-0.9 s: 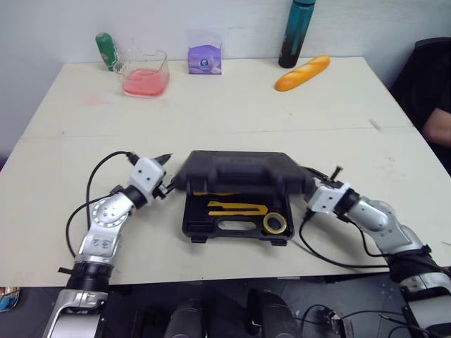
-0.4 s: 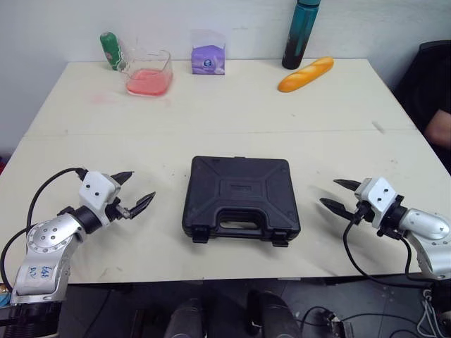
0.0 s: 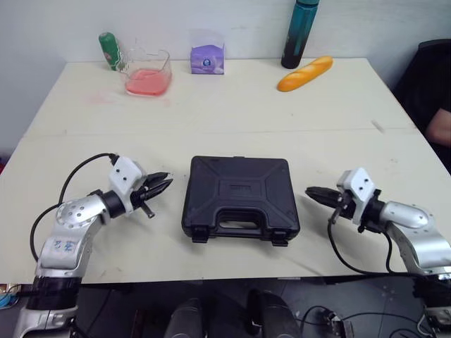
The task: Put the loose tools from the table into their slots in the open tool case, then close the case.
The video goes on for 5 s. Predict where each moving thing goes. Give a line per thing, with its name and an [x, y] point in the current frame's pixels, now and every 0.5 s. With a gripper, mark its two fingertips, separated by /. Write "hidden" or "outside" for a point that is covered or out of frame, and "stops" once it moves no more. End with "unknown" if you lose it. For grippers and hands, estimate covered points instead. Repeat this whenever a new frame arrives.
black plastic tool case: [240, 199] [240, 199] [240, 202] [245, 202] [245, 202] stops
left gripper: [170, 173]/[173, 180] [185, 189]/[185, 192] [188, 217]/[189, 220] [147, 175]/[149, 178] [161, 181]/[162, 184] [174, 186]/[175, 189] [193, 190]/[193, 193] [233, 188]/[234, 191] [272, 186]/[274, 189] [303, 185]/[304, 188] [295, 189]/[295, 193]
right gripper: [307, 188]/[305, 192] [290, 186]/[290, 190] [279, 168]/[279, 172] [322, 193]/[321, 196] [311, 202]/[310, 206] [301, 212]/[299, 215] [294, 219]/[293, 223] [302, 220]/[300, 224] [309, 222]/[308, 225] [315, 222]/[313, 225] [310, 217]/[308, 221]

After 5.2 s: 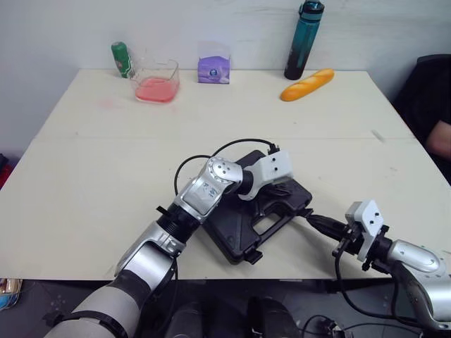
left gripper: [292, 191]/[292, 194] [289, 190]/[289, 194] [286, 192]/[286, 195] [282, 197]/[281, 201] [250, 209]/[249, 215] [246, 236]/[245, 240] [244, 238]/[242, 242] [242, 238]/[241, 242] [240, 237]/[240, 241] [240, 238]/[240, 242] [185, 210]/[188, 225]
right gripper: [308, 215]/[307, 219] [298, 211]/[297, 215] [297, 207]/[295, 211] [295, 217]/[293, 221] [277, 251]/[276, 256] [264, 262]/[263, 267] [252, 262]/[252, 267] [247, 256]/[247, 261] [246, 253]/[246, 258] [252, 248]/[252, 254] [313, 213]/[311, 229]

